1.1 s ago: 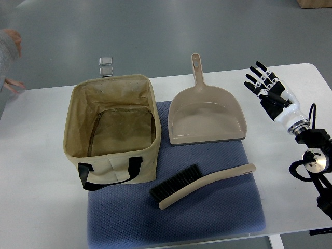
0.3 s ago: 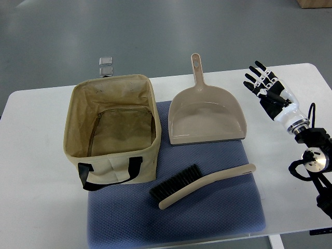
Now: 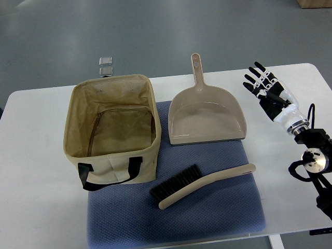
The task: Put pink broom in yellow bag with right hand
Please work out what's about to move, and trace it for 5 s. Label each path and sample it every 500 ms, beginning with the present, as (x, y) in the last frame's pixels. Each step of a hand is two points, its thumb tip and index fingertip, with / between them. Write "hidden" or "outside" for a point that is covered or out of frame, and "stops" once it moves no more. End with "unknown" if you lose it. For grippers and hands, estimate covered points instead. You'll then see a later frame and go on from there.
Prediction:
pink hand broom with black bristles: (198, 184) (198, 184) (198, 184) (198, 184) (198, 184) (198, 184) (198, 184) (198, 184) (201, 163) (219, 71) (158, 70)
white and black five-fingered robot hand: (259, 96)/(256, 63) (259, 95)/(254, 61) (258, 94)/(252, 59) (248, 126)/(232, 93) (238, 159)/(212, 128) (227, 191)/(193, 162) (227, 186)/(201, 167) (227, 181)/(209, 172) (230, 149)/(218, 142) (251, 56)/(240, 49) (191, 50)/(179, 43)

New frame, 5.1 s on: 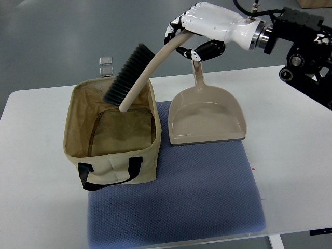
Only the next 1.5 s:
pink hand broom with black bristles: (145, 71) (131, 99) (123, 117) (123, 117)
white and black five-fingered robot hand: (177, 49)/(165, 42) (179, 63)/(162, 27) (202, 71)/(184, 23) (255, 73)/(247, 36)

